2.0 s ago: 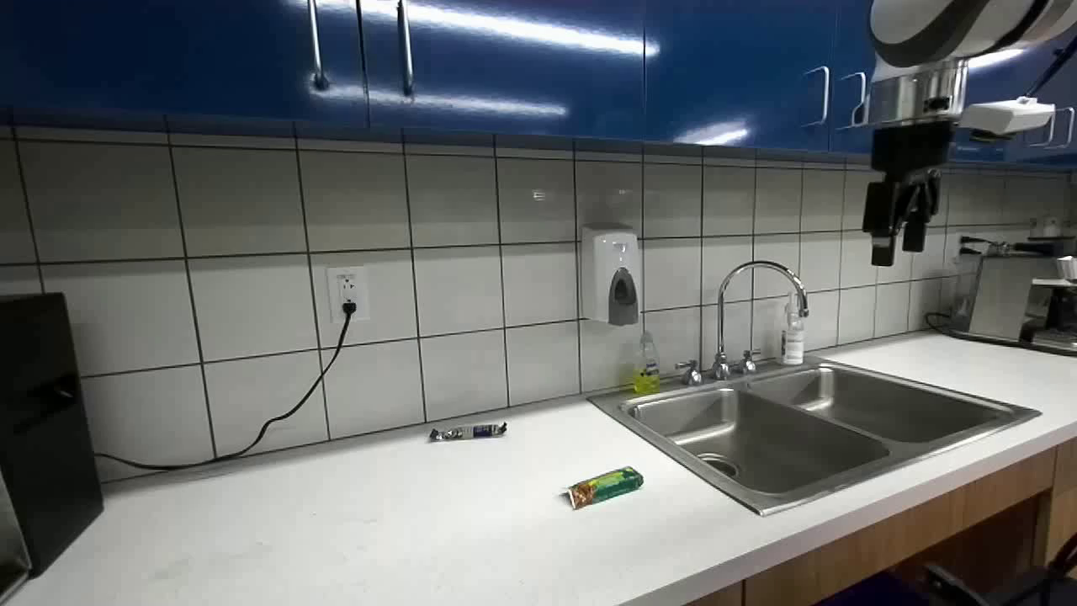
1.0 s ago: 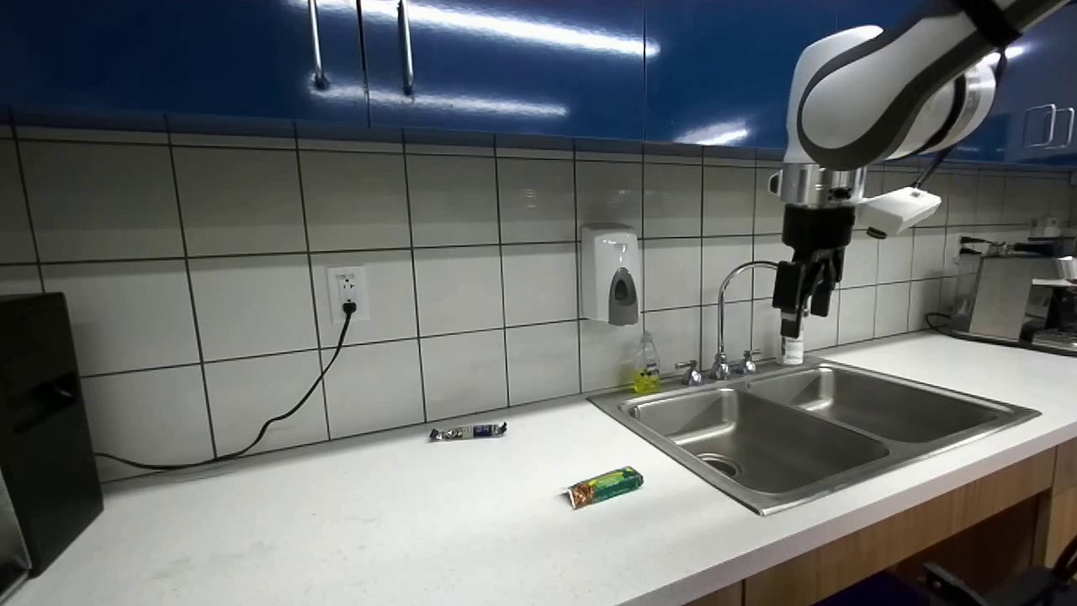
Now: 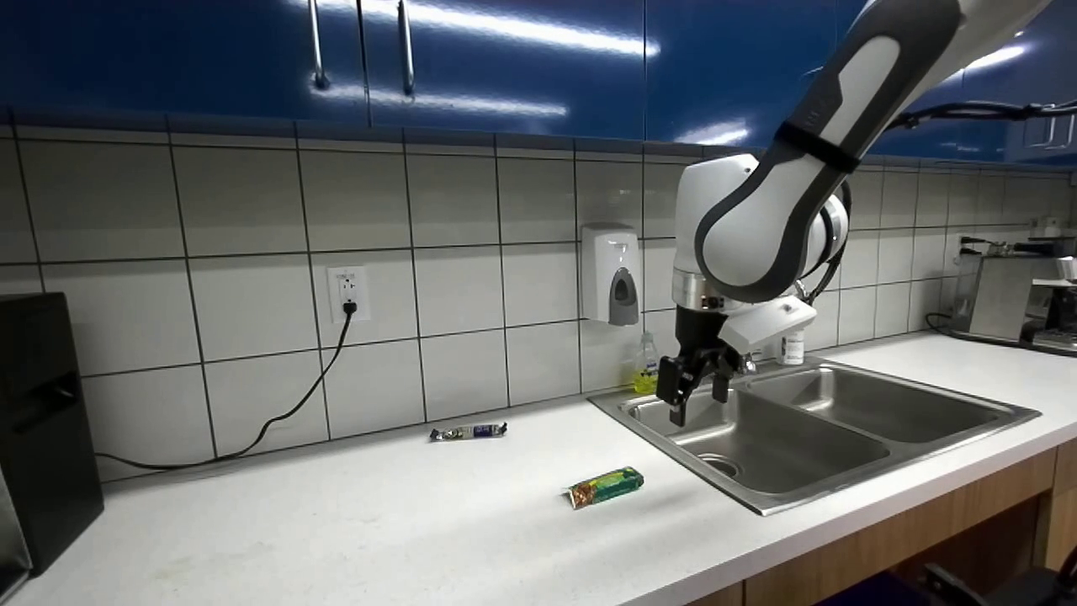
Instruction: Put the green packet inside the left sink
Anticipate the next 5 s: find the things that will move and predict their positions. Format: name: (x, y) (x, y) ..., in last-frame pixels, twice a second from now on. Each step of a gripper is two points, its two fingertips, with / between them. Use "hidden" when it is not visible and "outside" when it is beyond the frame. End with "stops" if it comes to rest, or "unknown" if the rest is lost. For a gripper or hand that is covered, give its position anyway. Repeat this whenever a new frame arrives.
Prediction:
gripper: (715, 398)/(679, 422) (695, 423)/(652, 442) (673, 429)/(630, 447) (663, 430)/(624, 449) (661, 438)/(623, 457) (661, 438)/(623, 458) (659, 439)/(626, 460) (648, 443)/(631, 468) (631, 447)/(632, 473) (616, 455)/(631, 479) (605, 459)/(628, 479)

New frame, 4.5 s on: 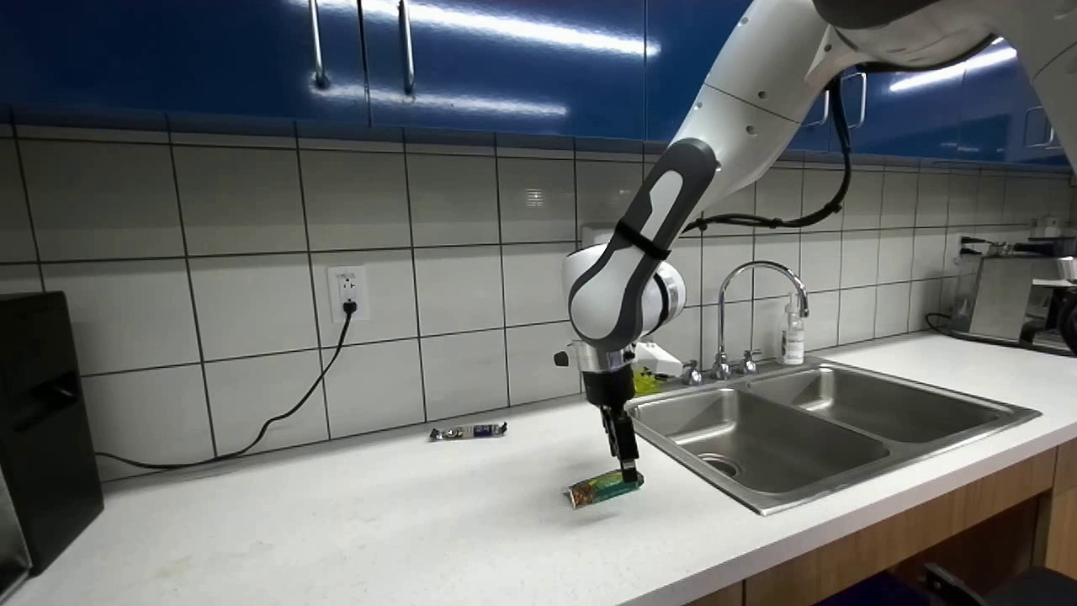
green packet: (604, 486) (604, 486) (604, 486) (604, 486) (604, 486) (606, 486) (603, 475) (600, 463) (604, 448) (621, 429) (661, 411)
gripper: (616, 454)/(631, 479) (605, 459)/(629, 479) (597, 464)/(624, 483) (595, 474)/(622, 492) (596, 478)/(620, 494) (601, 484)/(612, 492) (601, 484)/(612, 492) (596, 472)/(607, 479) (595, 446)/(605, 454) (617, 427)/(618, 435) (659, 399)/(654, 406)

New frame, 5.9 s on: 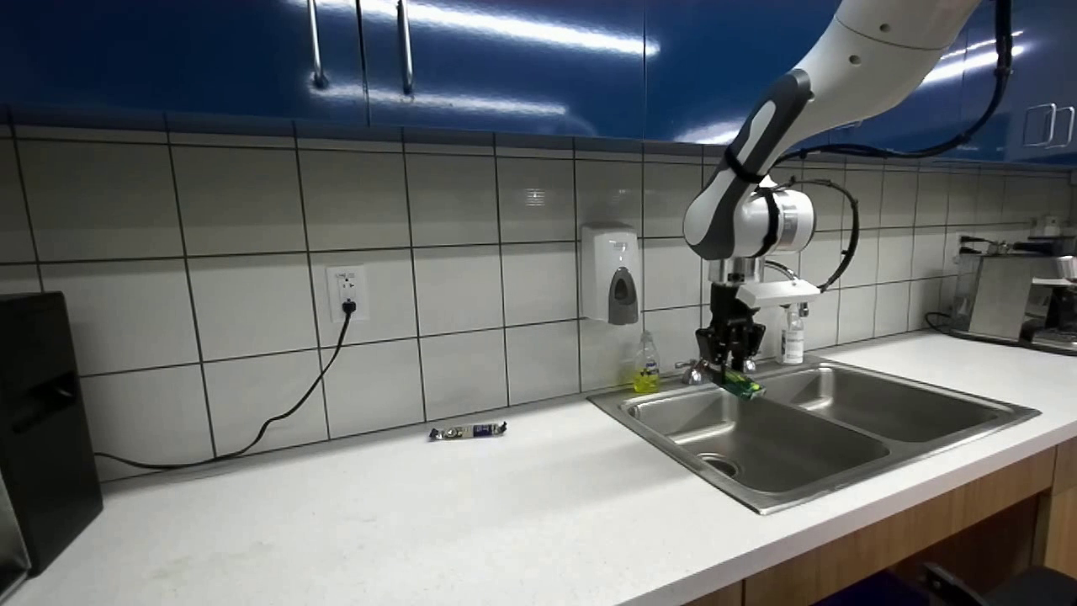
green packet: (732, 380) (752, 396) (752, 419) (747, 452) (749, 477) hidden hidden hidden hidden hidden hidden
gripper: (735, 379)/(721, 383) (758, 393)/(739, 395) (757, 417)/(739, 418) (753, 449)/(735, 452) (756, 477)/(738, 480) (756, 490)/(739, 493) (759, 496)/(739, 500) (767, 479)/(725, 487) (772, 438)/(729, 444) (776, 392)/(731, 398) (746, 388)/(702, 397)

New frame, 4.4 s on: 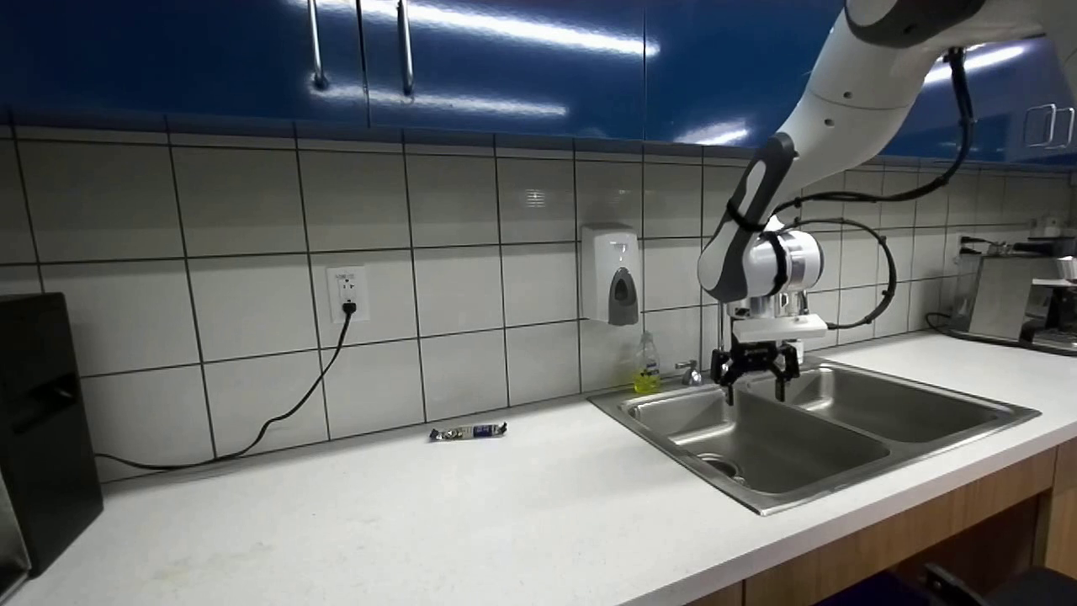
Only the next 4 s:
gripper: (778, 399)/(732, 404) (754, 385)/(709, 393) (729, 396)/(684, 408) (739, 397)/(694, 411) stops

